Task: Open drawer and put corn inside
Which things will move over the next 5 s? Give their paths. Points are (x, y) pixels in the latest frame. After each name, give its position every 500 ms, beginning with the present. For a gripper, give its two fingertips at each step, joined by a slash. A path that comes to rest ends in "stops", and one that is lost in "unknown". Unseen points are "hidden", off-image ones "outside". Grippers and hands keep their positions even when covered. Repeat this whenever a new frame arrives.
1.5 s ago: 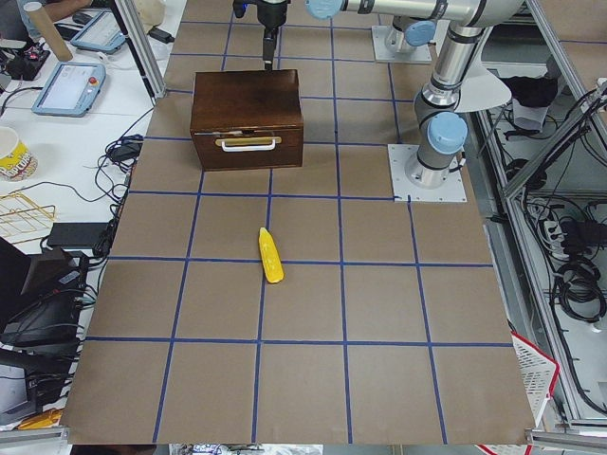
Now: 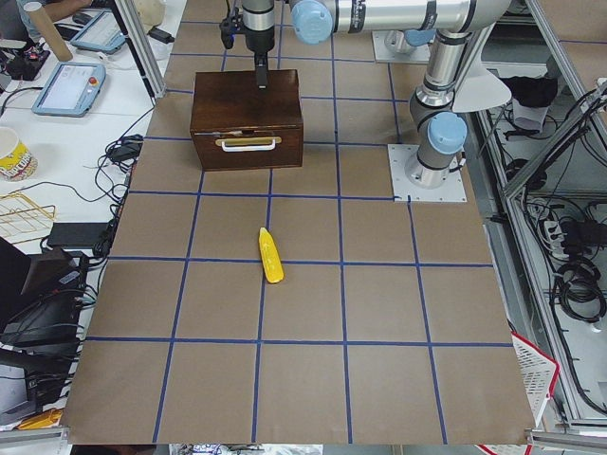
robot's left gripper: (264, 91)/(264, 71) (256, 124)/(253, 100) (254, 155)/(253, 129) (249, 169)/(248, 142) (251, 172)/(249, 145) (251, 169)/(248, 143) (252, 170)/(250, 143) (254, 171)/(253, 145) stops

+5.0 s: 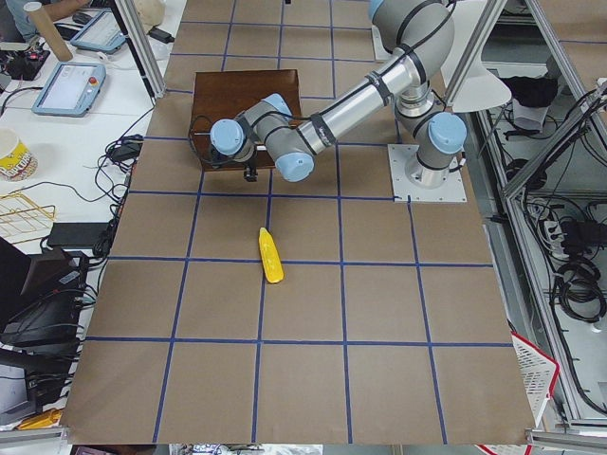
wooden drawer with white handle: (248, 141) (247, 143) (247, 144) (247, 145) (247, 146) (248, 148) (248, 149) (248, 152) (248, 154) stops
robot's left gripper: (255, 174)/(253, 148) (253, 178)/(252, 152) (253, 180)/(251, 154) (252, 184)/(251, 158) (251, 187)/(250, 162) (251, 188)/(250, 163) (252, 192)/(251, 166) (251, 195)/(251, 169) (253, 201)/(252, 175) (253, 206)/(252, 180) (252, 208)/(252, 182)

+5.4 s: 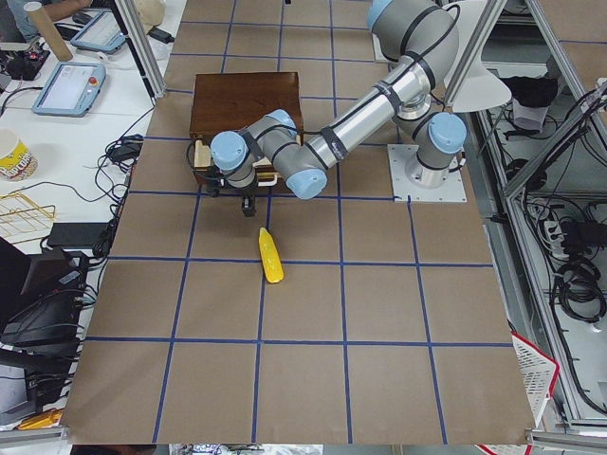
robot's left gripper: (253, 212)/(252, 185) (252, 210)/(252, 184) (251, 204)/(251, 177) (255, 211)/(257, 184) (260, 230)/(269, 203) (257, 241)/(276, 217) (252, 253)/(278, 237) (258, 265)/(286, 255) (263, 262)/(291, 255) (258, 257)/(286, 252) (257, 260)/(284, 256)

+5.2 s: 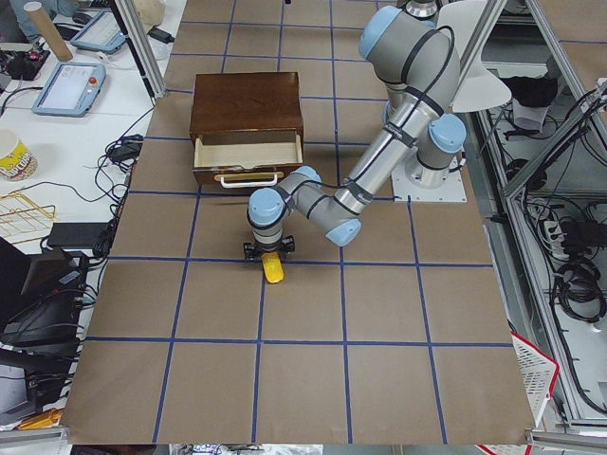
yellow corn cob: (270, 256) (268, 255) (264, 247) (260, 238) (257, 213) (254, 188) (251, 164) (250, 157) (247, 152) (245, 147) (242, 143)
robot's left gripper: (257, 261)/(283, 257) (262, 262)/(274, 260) (258, 258)/(270, 256) (254, 242)/(264, 240) (249, 212)/(257, 212) (249, 182)/(257, 183) (249, 165)/(258, 166) (247, 159)/(255, 159) (245, 157)/(253, 155) (242, 149)/(248, 145) (245, 147)/(248, 141)

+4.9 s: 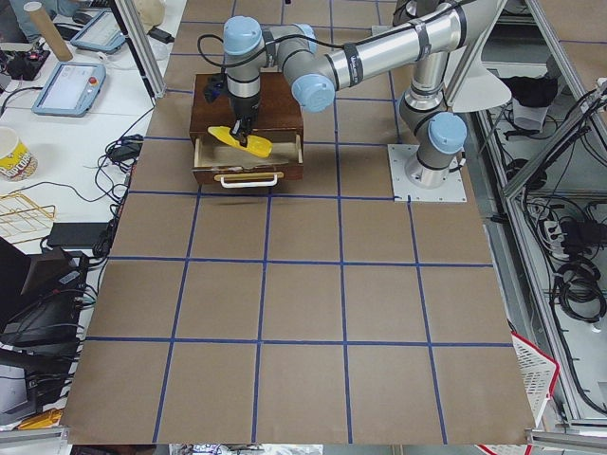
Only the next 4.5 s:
yellow corn cob: (242, 142) (245, 148) (248, 153) (250, 158) stops
robot's left gripper: (244, 146)/(248, 141) (248, 145)/(249, 139) (249, 147)/(250, 138) (250, 150)/(251, 128) (253, 129)/(255, 108) (267, 88)/(272, 68) (280, 67)/(286, 49) (282, 67)/(287, 48) stops

